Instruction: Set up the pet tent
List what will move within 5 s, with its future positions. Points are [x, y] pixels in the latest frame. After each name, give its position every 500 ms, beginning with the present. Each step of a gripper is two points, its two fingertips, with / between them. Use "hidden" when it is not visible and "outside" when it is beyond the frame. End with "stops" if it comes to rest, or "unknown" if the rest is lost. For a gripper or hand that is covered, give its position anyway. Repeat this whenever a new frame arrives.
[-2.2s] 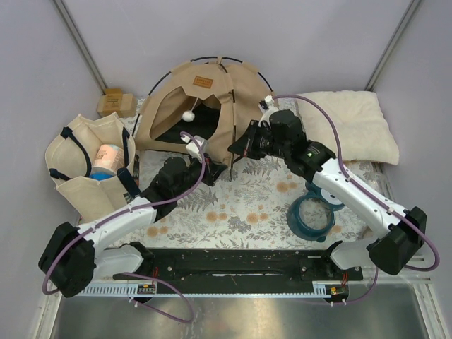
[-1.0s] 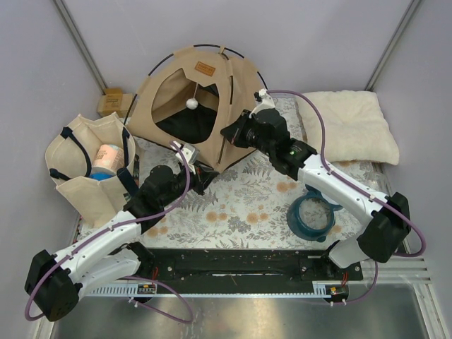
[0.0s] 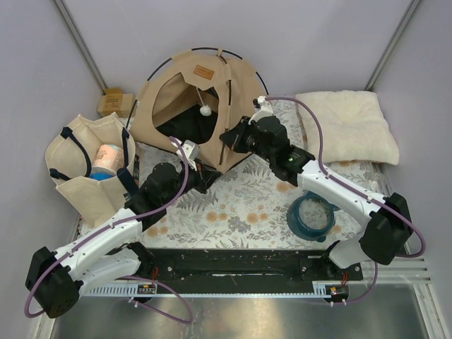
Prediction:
tan fabric pet tent: [201, 110] [203, 121] [205, 131] [206, 140] [205, 147] [211, 145] [230, 135] [244, 139] [244, 157] stops
robot's left gripper: [221, 172]/[221, 172] [223, 174]/[223, 174] [220, 164]/[229, 169] [188, 125]/[208, 131] [169, 120]/[191, 121] [157, 120]/[179, 119] [151, 101]/[174, 99] [171, 99]/[192, 100] [160, 114]/[182, 111] [129, 127]/[152, 121] [126, 139]/[149, 132]
robot's right gripper: [222, 136]/[222, 136] [226, 138]/[226, 138] [229, 159]/[229, 159] [238, 169]/[253, 162] [213, 126]/[228, 119] [220, 121]/[220, 121] [246, 105]/[246, 105] [258, 119]/[262, 114] [242, 109]/[259, 104] [195, 129]/[205, 128] [198, 135]/[208, 135]

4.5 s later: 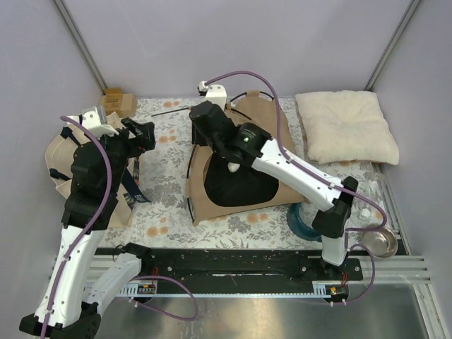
tan fabric pet tent: [244, 157] [244, 157] [244, 155] [238, 133] [257, 117] [269, 102] [281, 117] [245, 160] [246, 168] stops
robot's left gripper: [129, 129]/[151, 122] [126, 139]/[149, 132] [124, 139]/[148, 133] [123, 140]/[147, 134] [135, 134]/[159, 134] [139, 124]/[162, 131] [151, 119]/[173, 124] [183, 126]/[199, 130] [207, 135]/[221, 139] [191, 135]/[207, 142] [217, 149]/[224, 153]
robot's right gripper: [194, 130]/[204, 129] [198, 135]/[208, 135] [199, 133]/[208, 133] [217, 123]/[217, 123] [240, 99]/[240, 99] [285, 89]/[285, 89] [292, 102]/[292, 102] [266, 138]/[270, 133] [258, 146]/[277, 126] [255, 145]/[272, 128] [254, 145]/[270, 128]

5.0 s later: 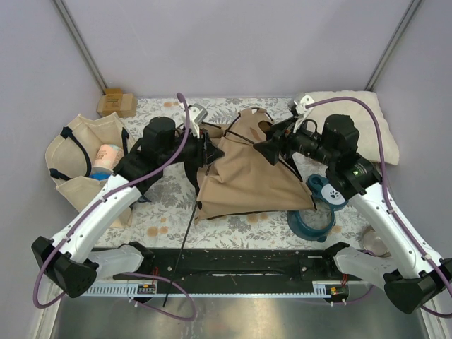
tan fabric pet tent: [246, 168] [233, 145] [222, 129] [225, 128] [226, 126] [226, 124] [225, 114] [219, 105] [219, 105] [218, 102] [217, 96]
robot's left gripper: [220, 150]/[223, 152] [202, 129]/[203, 129] [216, 118]/[217, 118] [221, 110]/[221, 109] [222, 105]/[222, 104] [216, 108]/[231, 104] [185, 129]/[204, 129] [213, 155]/[228, 160] [220, 152]/[224, 153] [222, 151]/[223, 151] [215, 151]/[215, 151]
robot's right gripper: [254, 144]/[271, 127] [259, 133]/[279, 118] [249, 166]/[264, 157] [244, 216]/[253, 209] [244, 224]/[251, 219] [247, 222]/[247, 222] [240, 206]/[240, 206] [229, 191]/[229, 191] [229, 190]/[229, 190] [228, 189]/[228, 189] [214, 170]/[214, 170]

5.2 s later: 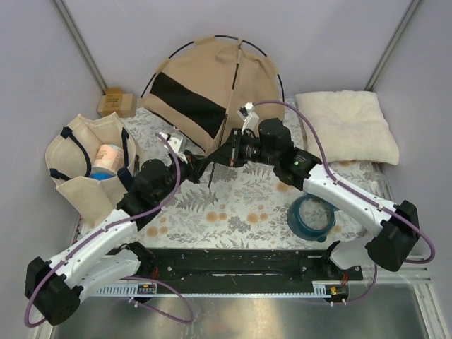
tan fabric pet tent: [216, 93] [225, 98] [227, 101] [227, 101] [227, 101] [232, 102] [238, 109] [239, 124] [237, 129] [235, 130] [227, 133]
robot's left gripper: [211, 158]/[211, 158] [203, 170]/[203, 170] [201, 171]/[201, 171] [200, 171]/[201, 171] [200, 169]/[201, 170] [201, 169]/[202, 169] [202, 171]/[203, 171] [182, 147]/[198, 154] [193, 142]/[213, 147] [219, 128]/[225, 129] [201, 119]/[202, 119]
robot's right gripper: [210, 157]/[210, 157] [207, 134]/[207, 134] [207, 133]/[207, 133] [208, 134]/[208, 134] [208, 134]/[208, 134] [207, 135]/[207, 135] [205, 142]/[205, 142] [206, 171]/[215, 166] [231, 165]/[248, 156] [252, 152]/[272, 147] [263, 143]/[285, 139]

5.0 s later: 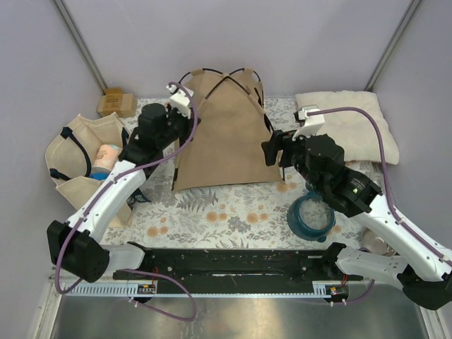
tan fabric pet tent: [225, 133] [208, 131] [205, 132] [218, 146] [220, 148] [225, 142] [231, 133] [238, 145] [221, 143] [212, 140] [203, 137]
robot's left gripper: [200, 118]/[201, 119] [187, 126]/[187, 126] [193, 123]/[194, 123] [176, 107]/[194, 116] [218, 108]/[235, 107] [238, 121]/[249, 119] [241, 115]/[242, 115] [209, 104]/[209, 104] [189, 117]/[189, 117] [162, 111]/[185, 114] [158, 93]/[187, 97]
robot's right gripper: [263, 143]/[285, 138] [253, 147]/[274, 142] [245, 144]/[266, 140] [257, 134]/[279, 132] [274, 137]/[291, 139] [279, 150]/[295, 152] [280, 149]/[296, 152] [275, 141]/[293, 142] [266, 143]/[284, 144] [289, 118]/[312, 123] [308, 124]/[330, 121]

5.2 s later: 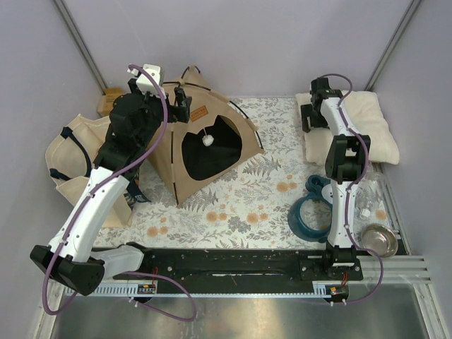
cream fluffy cushion: [347, 127] [341, 123] [314, 108] [281, 123] [253, 145] [237, 161] [228, 170] [229, 169] [229, 167] [229, 170] [228, 170]
robot's left gripper: [162, 91]/[190, 97] [162, 93]/[190, 98] [156, 106]/[184, 109] [158, 119]/[182, 119] [163, 122]/[180, 122] [170, 124]/[175, 124] [173, 124]/[176, 124] [173, 124]/[177, 124] [174, 125]/[178, 125] [169, 126]/[184, 127] [165, 127]/[187, 127]
robot's right gripper: [310, 133]/[330, 131] [322, 123]/[322, 123] [322, 88]/[322, 88] [284, 124]/[284, 124] [253, 146]/[253, 146] [235, 160]/[235, 160] [221, 171]/[221, 171] [220, 169]/[220, 169] [201, 150]/[204, 150] [209, 152]/[230, 151] [244, 160]/[265, 169]

